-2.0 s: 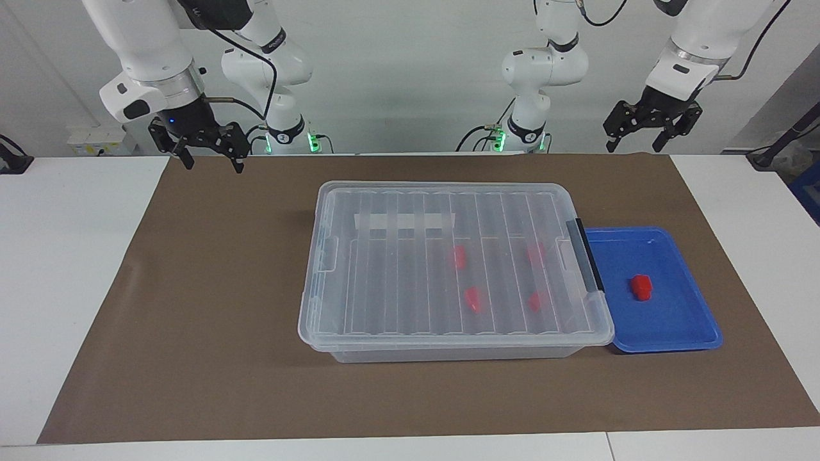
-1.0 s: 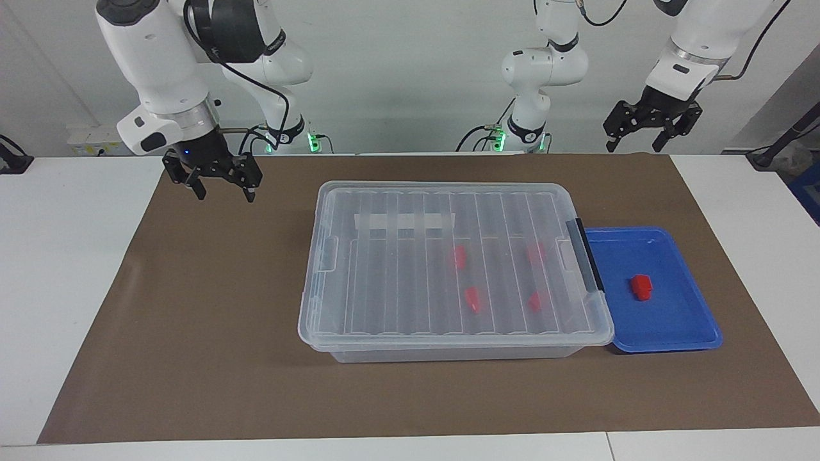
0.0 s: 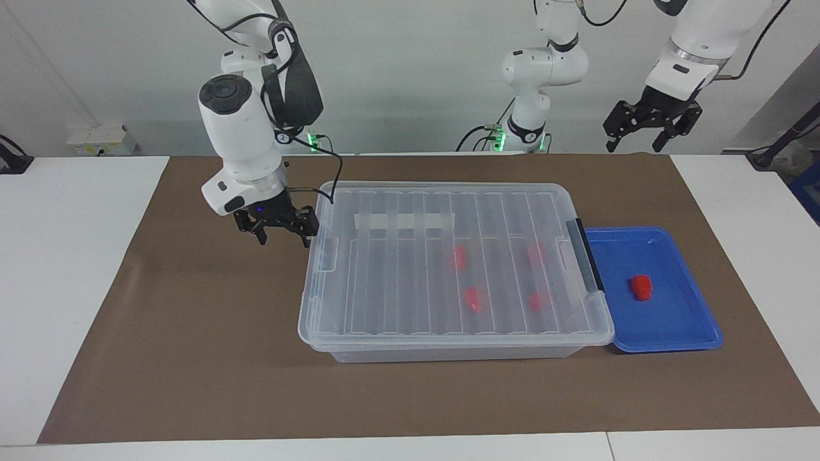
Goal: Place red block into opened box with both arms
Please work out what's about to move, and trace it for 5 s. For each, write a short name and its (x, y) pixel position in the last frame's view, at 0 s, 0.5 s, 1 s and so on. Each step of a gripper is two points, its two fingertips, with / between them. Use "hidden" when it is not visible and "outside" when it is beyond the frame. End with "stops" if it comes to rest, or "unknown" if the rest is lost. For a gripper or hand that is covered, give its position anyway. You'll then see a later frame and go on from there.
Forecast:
clear plastic lid: (450, 260) (450, 260) (450, 260) (416, 259) (362, 257) (324, 256) (320, 256) (325, 256) (328, 257) stops
robot's left gripper: (613, 148)/(656, 148) (613, 148)/(656, 148) (613, 148)/(656, 148) (613, 148)/(656, 148) (613, 148)/(656, 148) (613, 148)/(656, 148) (613, 148)/(656, 148) (614, 147)/(658, 146) (633, 150)/(677, 148) (635, 215)/(677, 213) (640, 263)/(678, 264)
robot's right gripper: (265, 242)/(305, 244) (285, 243)/(324, 245) (279, 242)/(318, 245) (250, 241)/(288, 244) (196, 246)/(237, 243) (161, 247)/(204, 239) (162, 248)/(205, 238) (177, 250)/(219, 238) (175, 251)/(218, 239) (183, 249)/(227, 239) (184, 228)/(228, 230)

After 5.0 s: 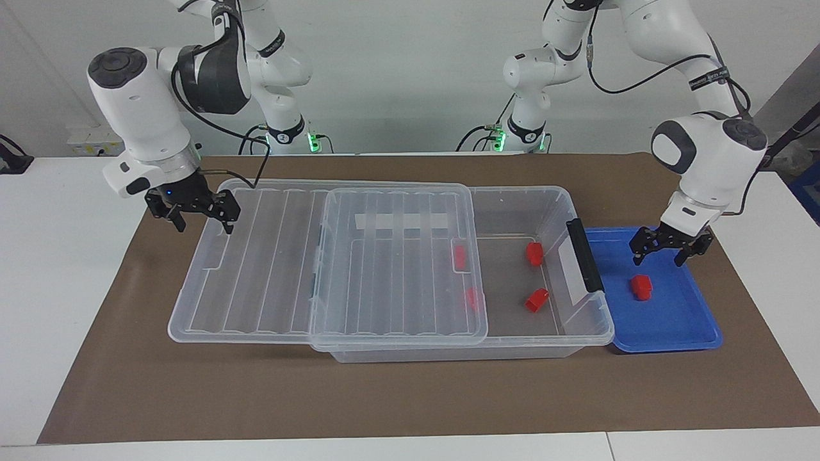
red block: (641, 287) (641, 287) (641, 287) (641, 287) (648, 278) (664, 255) (615, 223) (540, 239) (523, 259) (522, 262) (502, 267)
robot's left gripper: (640, 263)/(678, 264) (629, 281)/(666, 283) (630, 283)/(666, 285) (629, 283)/(665, 286) (638, 287)/(651, 289) (649, 273)/(663, 275) (613, 213)/(627, 210) (522, 233)/(536, 230) (518, 255)/(530, 252) (514, 264)/(526, 262) (492, 267)/(504, 265)
robot's right gripper: (184, 228)/(228, 230) (187, 205)/(230, 214) (205, 189)/(248, 198) (196, 185)/(240, 194) (196, 184)/(239, 194) (190, 185)/(235, 193) (184, 183)/(227, 191) (179, 178)/(222, 186) stops

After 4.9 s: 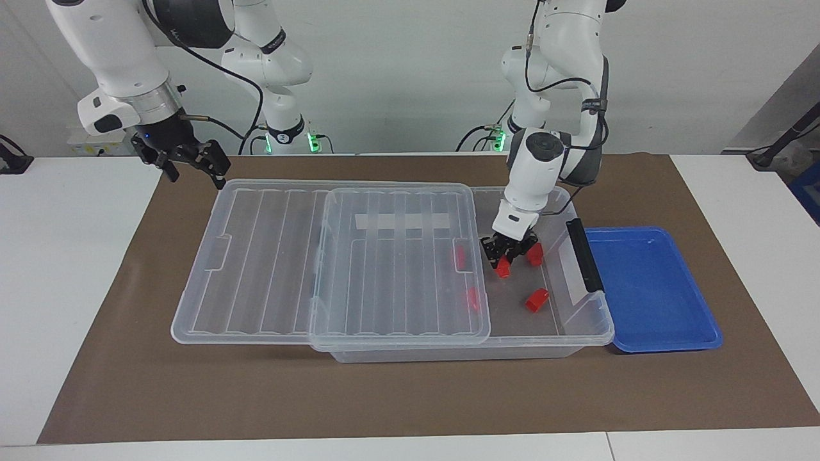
clear plastic lid: (336, 259) (336, 259) (336, 259) (336, 259) (336, 259) (336, 259) (363, 259) (403, 259) (427, 259) (436, 259) (445, 260)
robot's left gripper: (494, 267)/(506, 265) (493, 269)/(505, 268) (492, 270)/(506, 268) (494, 259)/(528, 252) (568, 191)/(611, 183) (660, 171)/(706, 170) (647, 171)/(694, 171) (628, 172)/(676, 175) (620, 173)/(666, 177) stops
robot's right gripper: (177, 179)/(220, 186) (178, 179)/(221, 186) (192, 189)/(211, 192) (186, 207)/(186, 207) (176, 241)/(177, 241) (183, 267)/(183, 267) (218, 268)/(218, 268) (263, 263)/(264, 263) (284, 261)/(285, 261) (293, 260)/(294, 260) (305, 260)/(305, 260)

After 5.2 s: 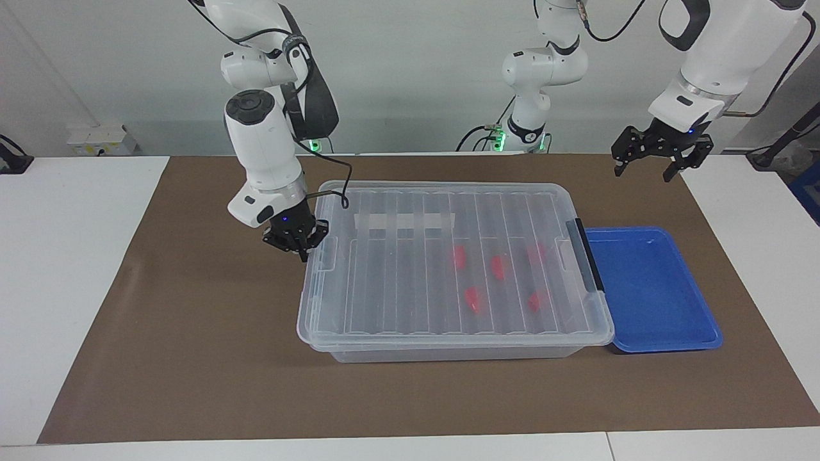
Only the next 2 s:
robot's right gripper: (305, 259)/(305, 259) (246, 238)/(257, 238) (189, 197)/(234, 201) (193, 187)/(237, 192) (195, 185)/(239, 190)

